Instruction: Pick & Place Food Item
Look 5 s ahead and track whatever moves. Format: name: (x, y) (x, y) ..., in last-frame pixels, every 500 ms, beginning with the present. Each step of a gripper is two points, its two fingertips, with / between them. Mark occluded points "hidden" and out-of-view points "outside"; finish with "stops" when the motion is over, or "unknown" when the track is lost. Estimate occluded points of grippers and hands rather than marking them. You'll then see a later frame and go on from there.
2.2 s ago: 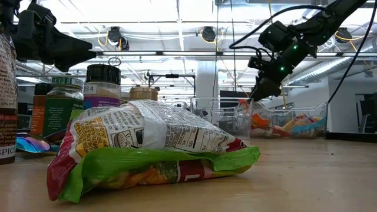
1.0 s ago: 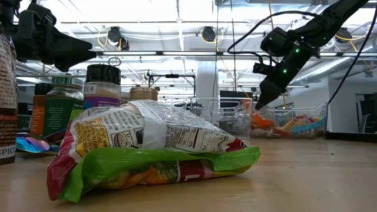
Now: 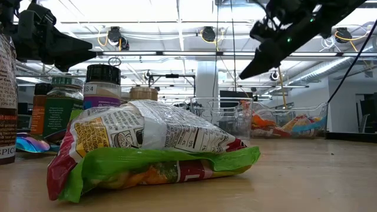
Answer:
green and red ramen packet: (150, 150) (150, 150) (150, 150) (154, 147) (161, 148) (162, 148) (178, 140) (214, 114) (243, 87) (260, 64) (268, 57)
robot's right gripper: (243, 71)/(244, 72) (243, 21)/(232, 35) (219, 15)/(199, 35) (195, 112)/(181, 111) (200, 113)/(190, 113) (202, 119)/(198, 118) (205, 106)/(205, 106) (228, 62)/(228, 62) (256, 46)/(256, 46) (275, 29)/(275, 29) (273, 36)/(273, 36)

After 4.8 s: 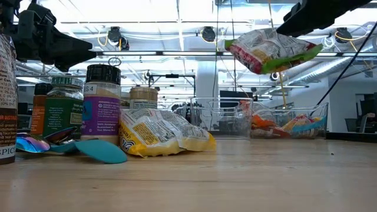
green and red ramen packet: (271, 51) (270, 69) (285, 88) (297, 104) (294, 115) stops
robot's right gripper: (275, 30)/(274, 30) (273, 51)/(273, 51) (301, 65)/(301, 65) (304, 84)/(304, 84) (297, 93)/(298, 93) (287, 86)/(297, 84) (262, 63)/(267, 67) (260, 11)/(257, 24) outside/(238, 6) (206, 14)/(205, 24) (181, 58)/(182, 65)

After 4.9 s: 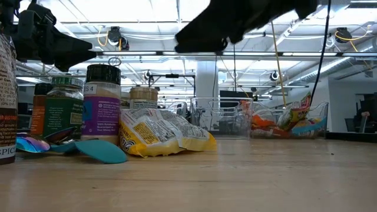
yellow ramen packet: (164, 134) (164, 134) (173, 134) (212, 135) (215, 135) (216, 135) (224, 135) (231, 135) (237, 135) stops
robot's right gripper: (183, 43)/(184, 53) (178, 92)/(178, 96) (189, 117)/(190, 118) (262, 95)/(255, 102) (234, 68)/(232, 79) (201, 78)/(202, 88) (211, 110)/(210, 111) (233, 94)/(237, 98) (219, 62)/(220, 72) (224, 80)/(215, 82) (234, 108)/(226, 106)

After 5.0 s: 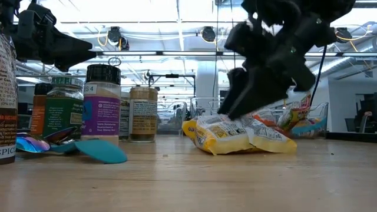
yellow ramen packet: (237, 135) (254, 135) (272, 136) (273, 136) (273, 136) (273, 136) (273, 135) (273, 135) (274, 135) (274, 135) (272, 117)
robot's right gripper: (234, 108)/(226, 106) (247, 117)/(246, 119) (276, 92)/(274, 99) (268, 75)/(261, 80) (268, 104)/(258, 103) (268, 104)/(259, 103) (274, 113)/(267, 112) (270, 111)/(264, 110) (269, 111)/(265, 111) stops

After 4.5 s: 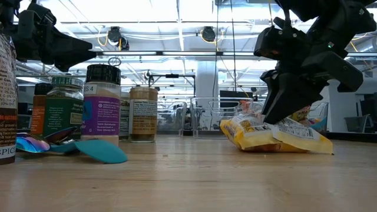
yellow ramen packet: (274, 135) (272, 117) (269, 100) (269, 89) (272, 88) (274, 87) (275, 97) (276, 108) stops
robot's right gripper: (268, 111)/(265, 111) (267, 110)/(266, 110) (262, 90)/(262, 90) (257, 49)/(257, 50) (262, 59)/(262, 59) (277, 72)/(278, 71) (276, 94)/(277, 94) (277, 96)/(278, 95) (272, 77)/(281, 75) (263, 21)/(261, 32) (285, 20)/(278, 27)

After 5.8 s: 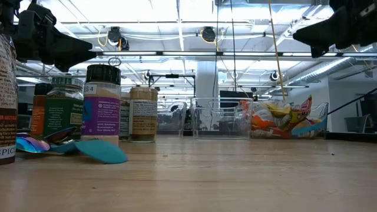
robot's right gripper: (296, 29)/(294, 31) (296, 43)/(295, 45) (298, 42)/(297, 44) (298, 42)/(297, 44) (297, 38)/(295, 40) (297, 34)/(295, 36) (306, 29)/(303, 31) (296, 35)/(295, 37) (296, 34)/(294, 35) (295, 35)/(294, 37) (295, 42)/(293, 43)

